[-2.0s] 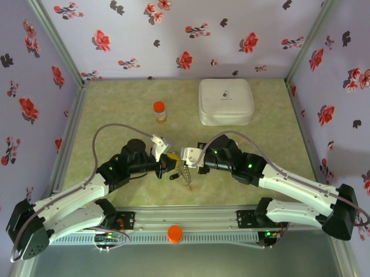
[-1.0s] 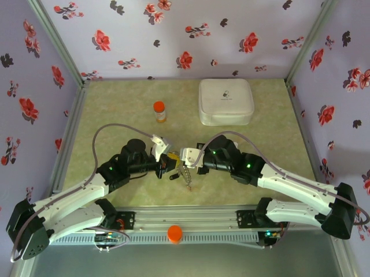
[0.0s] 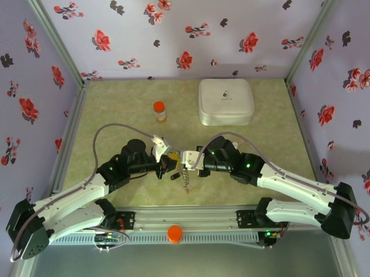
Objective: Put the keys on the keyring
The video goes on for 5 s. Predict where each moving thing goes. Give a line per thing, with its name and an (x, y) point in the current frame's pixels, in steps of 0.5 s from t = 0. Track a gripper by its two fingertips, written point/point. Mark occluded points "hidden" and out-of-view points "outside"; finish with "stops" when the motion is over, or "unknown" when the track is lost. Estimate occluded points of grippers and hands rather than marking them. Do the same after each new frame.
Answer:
key with red tag: (187, 190) (188, 193) (188, 195) (187, 197) (188, 197) (192, 193) (187, 195) (189, 194) (189, 195) (185, 197) (178, 197)
key with black tag: (175, 176) (177, 178) (179, 179) (179, 181) (179, 182) stops
robot's left gripper: (181, 159)/(181, 159) (180, 158)/(180, 158) (183, 164)/(183, 164) (184, 166)/(184, 166) (183, 163)/(184, 168) (185, 166)/(185, 166) (184, 165)/(184, 165) (185, 164)/(185, 164) (185, 164)/(185, 164) stops
robot's right gripper: (185, 160)/(185, 160) (191, 166)/(192, 159) (188, 166)/(189, 161) (186, 166)/(186, 164) (186, 167)/(186, 167) (186, 166)/(186, 166) (190, 164)/(191, 160) (189, 167)/(191, 162) (190, 167)/(190, 166) (188, 169)/(189, 167) (190, 169)/(191, 164)

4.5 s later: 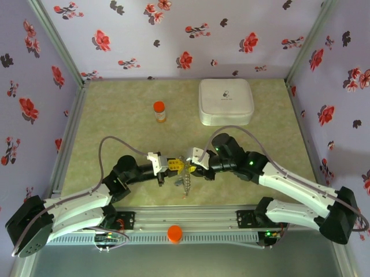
key with green tag: (190, 167) (190, 167) (189, 166) (190, 167) (191, 167) (191, 168) (192, 167) (192, 167) (192, 168) (192, 169) (193, 174)
key with red tag: (185, 197) (178, 197) (172, 196) (175, 196) (182, 196) (188, 196) (187, 197) (188, 198) (191, 199) stops
key with black tag: (179, 182) (181, 184) (183, 185) (184, 183) (185, 180) (185, 178) (185, 178) (186, 179) stops

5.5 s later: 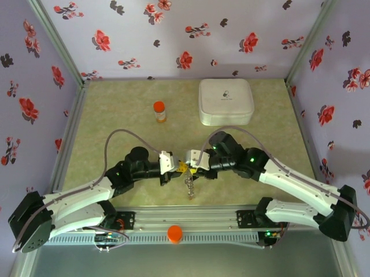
key with red tag: (191, 197) (188, 197) (187, 199) (185, 200) (186, 200) (187, 200) (189, 199) (187, 199) (182, 201) (185, 201) (190, 200)

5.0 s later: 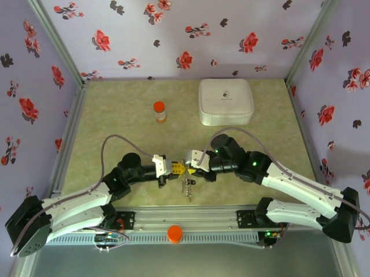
key with red tag: (190, 200) (190, 199) (184, 197) (191, 197) (190, 197) (185, 193) stops
robot's left gripper: (186, 170)/(186, 170) (186, 169)/(186, 169) (185, 165)/(186, 169) (187, 167)/(187, 167) (185, 165)/(185, 165) stops
robot's right gripper: (189, 170)/(190, 168) (188, 168)/(188, 166) (189, 168)/(189, 168) (189, 167)/(189, 167) (192, 163)/(193, 156) (196, 161)/(199, 154) (191, 165)/(193, 158) (190, 163)/(191, 161) (190, 163)/(190, 162) (190, 165)/(191, 160) (187, 163)/(188, 162)

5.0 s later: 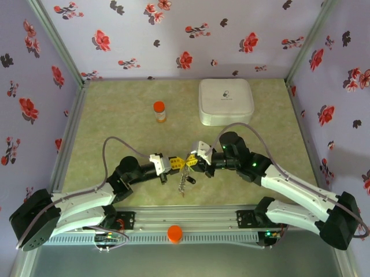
key with red tag: (183, 194) (182, 194) (179, 196) (190, 195) (190, 196) (183, 197) (185, 197) (187, 198) (187, 199) (183, 198) (183, 197)
robot's right gripper: (187, 163)/(188, 162) (190, 164)/(190, 163) (187, 165)/(187, 165) (190, 164)/(191, 159) (191, 167)/(191, 163) (190, 166)/(190, 166) (189, 168)/(189, 164) (189, 169)/(189, 166) (189, 169)/(189, 169) (190, 169)/(190, 166) (192, 173)/(194, 167)

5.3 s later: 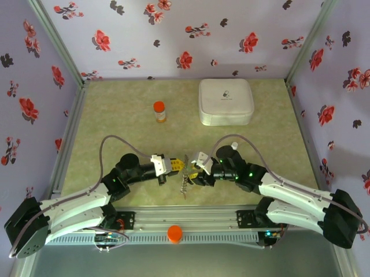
large metal keyring disc: (185, 174) (184, 173) (185, 173) (188, 172) (192, 172) (174, 170) (168, 164) (172, 155) (180, 155) stops
key with green tag: (190, 171) (188, 167) (190, 165) (193, 166) (195, 166) hidden hidden hidden hidden (202, 157) (202, 157)
key with red tag: (184, 196) (184, 195) (184, 194) (193, 192) (202, 190) (189, 184) (175, 177) (164, 169) (162, 167) stops
key with black tag: (190, 181) (188, 180) (190, 180) (189, 180) (188, 181) (171, 181) (160, 168) (154, 148) (160, 148) stops
key with black tag: (184, 180) (184, 180) (185, 179) (185, 180) (184, 180) (161, 175) (157, 160) (172, 139) (181, 137) stops
robot's left gripper: (184, 165)/(184, 165) (185, 164)/(185, 164) (184, 163)/(184, 163) (184, 163)/(184, 163) (175, 145)/(185, 164) (117, 131)/(140, 134) (95, 141)/(119, 138) (99, 142)/(124, 140) (95, 142)/(120, 139) (89, 140)/(113, 136) (96, 139)/(117, 136)
robot's right gripper: (190, 176)/(192, 168) (184, 169)/(186, 165) (187, 166)/(188, 165) (190, 162)/(190, 161) (191, 160)/(191, 160) (178, 159)/(178, 158) (158, 146)/(158, 145) (192, 151)/(192, 151) (213, 163)/(214, 157) (231, 125)/(242, 121) (253, 133)/(265, 134)

